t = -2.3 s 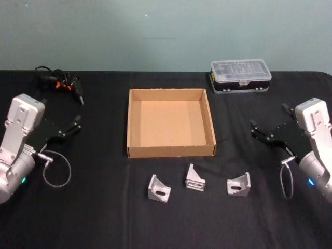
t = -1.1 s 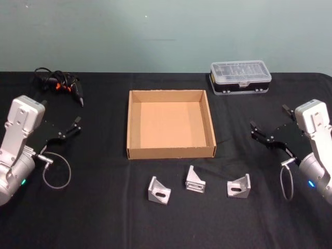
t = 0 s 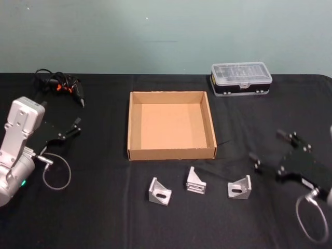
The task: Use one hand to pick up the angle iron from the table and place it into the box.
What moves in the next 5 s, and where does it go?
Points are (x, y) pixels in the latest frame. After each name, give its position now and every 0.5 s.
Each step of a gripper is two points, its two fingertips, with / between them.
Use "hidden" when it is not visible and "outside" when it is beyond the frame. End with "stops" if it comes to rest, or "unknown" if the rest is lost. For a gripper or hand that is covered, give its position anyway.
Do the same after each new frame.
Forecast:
silver angle bracket: (240, 186) (240, 186) (240, 186) (240, 186) (240, 186) (240, 186) (240, 187) (240, 188) (236, 175) (225, 149) (202, 118)
robot's right gripper: (252, 153)/(278, 131) (255, 198)/(272, 168) (246, 197)/(261, 167) (240, 197)/(253, 167) (232, 196)/(245, 167) (232, 195)/(245, 167) (235, 188)/(242, 172) (238, 183)/(241, 178) (237, 177)/(239, 173) (226, 143)/(228, 138) (199, 108)/(202, 104)

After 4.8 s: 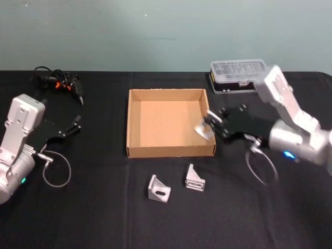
silver angle bracket: (208, 125) (192, 106) (185, 114) (183, 118) stops
robot's right gripper: (207, 120)/(210, 116) (190, 101)/(194, 98) (185, 107)/(188, 104) (183, 108)/(187, 105) (178, 112)/(191, 101) (175, 115)/(195, 98) (184, 117)/(205, 97) (204, 158)/(228, 136) (200, 197)/(220, 169) (194, 199)/(214, 173) (188, 194)/(209, 169)

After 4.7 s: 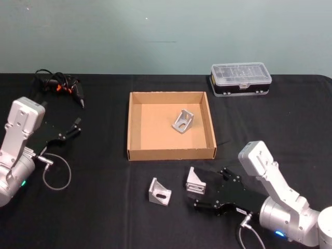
silver angle bracket: (195, 180) (195, 180) (195, 180) (195, 178) (193, 166) (189, 148) (182, 128) (166, 117) (161, 115) (162, 114) (165, 113)
robot's right gripper: (192, 196)/(212, 171) (185, 193)/(205, 169) (184, 191)/(203, 169) (189, 186)/(199, 174) (195, 181)/(197, 179) (194, 172)/(195, 169) (179, 130)/(181, 127) (161, 120)/(163, 118) (157, 117)/(159, 116) (158, 121)/(160, 120) (157, 122)/(161, 119)

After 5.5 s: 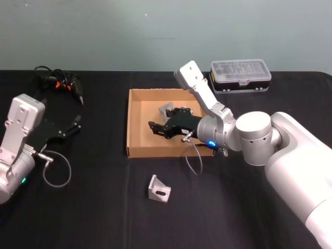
robot's right gripper: (152, 125)/(164, 114) (148, 129)/(168, 111) (147, 129)/(167, 109) (159, 139)/(168, 110) (159, 133)/(170, 104) (154, 128)/(171, 101) (160, 141)/(179, 113) (171, 180)/(187, 148) (158, 200)/(174, 167) (153, 195)/(169, 164) (151, 192)/(167, 163)

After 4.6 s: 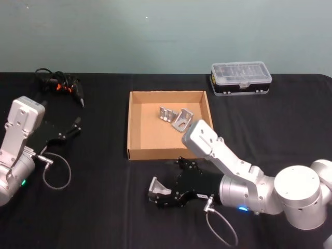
silver angle bracket: (159, 190) (159, 190) (159, 190) (159, 190) (159, 187) (160, 184) (159, 173) (161, 134) (155, 119) stops
robot's right gripper: (152, 195)/(168, 164) (151, 192)/(167, 163) (148, 194)/(165, 165) (145, 195)/(162, 167) (146, 192)/(160, 169) (149, 187)/(157, 173) (147, 174)/(156, 160) (149, 135)/(159, 122) (144, 117)/(154, 106) (144, 117)/(154, 106) (146, 119)/(155, 109)

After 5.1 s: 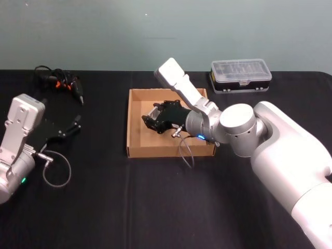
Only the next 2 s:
silver angle bracket: (156, 117) (156, 122) (158, 125) stops
robot's right gripper: (145, 119)/(155, 109) (141, 124)/(159, 104) (148, 115)/(169, 94) (185, 119)/(213, 102) (215, 124)/(246, 111)

